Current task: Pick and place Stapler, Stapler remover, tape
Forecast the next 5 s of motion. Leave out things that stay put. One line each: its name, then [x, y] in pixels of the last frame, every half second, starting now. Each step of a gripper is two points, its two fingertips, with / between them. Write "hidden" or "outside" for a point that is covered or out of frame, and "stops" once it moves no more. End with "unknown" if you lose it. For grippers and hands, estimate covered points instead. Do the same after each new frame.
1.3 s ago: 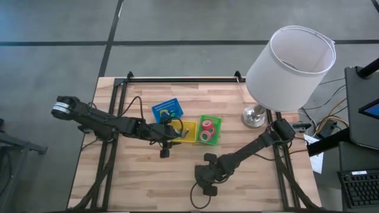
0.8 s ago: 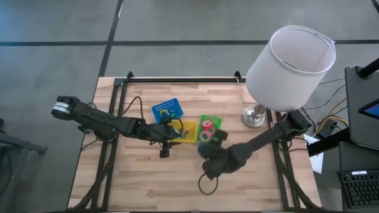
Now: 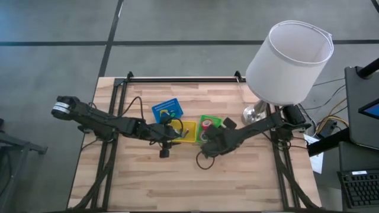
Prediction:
robot's left gripper: [181, 136]/[181, 142] [181, 136]/[181, 142] [174, 140]/[173, 147] [161, 130]/[161, 137] [154, 126]/[154, 133] [149, 123]/[150, 129] [148, 122]/[149, 129] [146, 119]/[147, 126] [147, 122]/[148, 128] stops
robot's right gripper: [214, 131]/[216, 129] [211, 134]/[215, 130] [213, 152]/[216, 147] [217, 169]/[218, 163] [211, 166]/[210, 162] [226, 154]/[225, 151] [235, 144]/[235, 142] [236, 142]/[236, 140] [239, 141]/[239, 138] [238, 136]/[237, 134] [237, 136]/[237, 134]

